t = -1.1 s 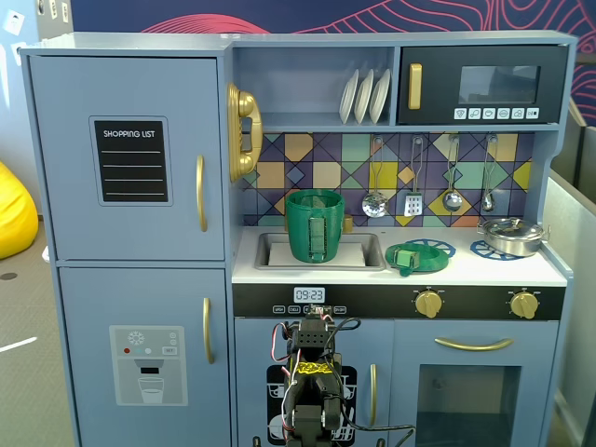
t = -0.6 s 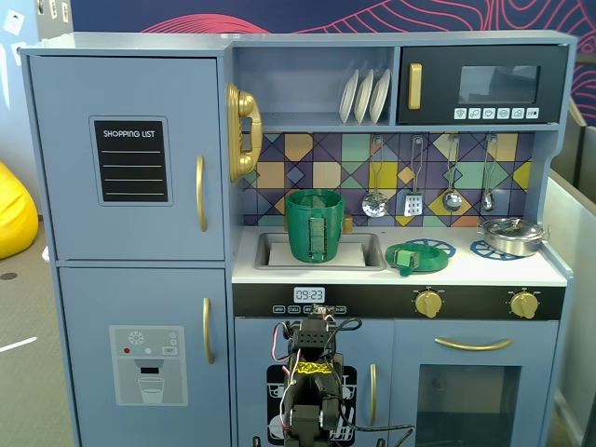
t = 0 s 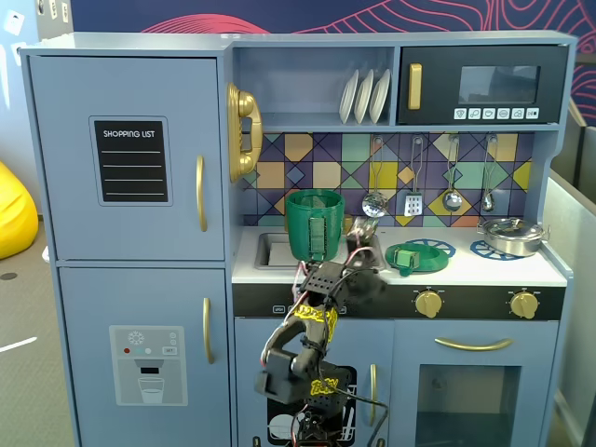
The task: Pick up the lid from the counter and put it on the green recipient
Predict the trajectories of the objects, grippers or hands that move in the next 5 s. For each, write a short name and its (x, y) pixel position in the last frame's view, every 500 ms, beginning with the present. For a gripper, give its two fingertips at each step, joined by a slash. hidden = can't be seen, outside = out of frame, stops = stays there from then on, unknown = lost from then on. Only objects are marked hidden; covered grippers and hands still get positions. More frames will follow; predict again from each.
green lid: (417, 258) (417, 258) (417, 258) (416, 257) (401, 245) (365, 213) (329, 182) (317, 188) (314, 197) stops
black robot gripper: (361, 264)/(376, 268) (378, 250)/(409, 254) (392, 255)/(417, 257) (397, 257)/(414, 259) (384, 244)/(397, 246) (353, 215)/(366, 216) (322, 186)/(334, 186) (314, 190)/(327, 190) (312, 216)/(327, 216) (314, 260)/(330, 261) (315, 305)/(333, 306)

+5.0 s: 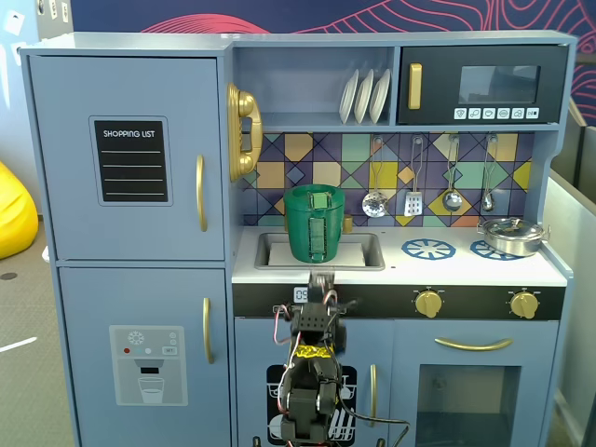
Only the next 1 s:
black robot gripper: (315, 305)/(333, 306) (315, 314)/(328, 315) (315, 324)/(323, 324)

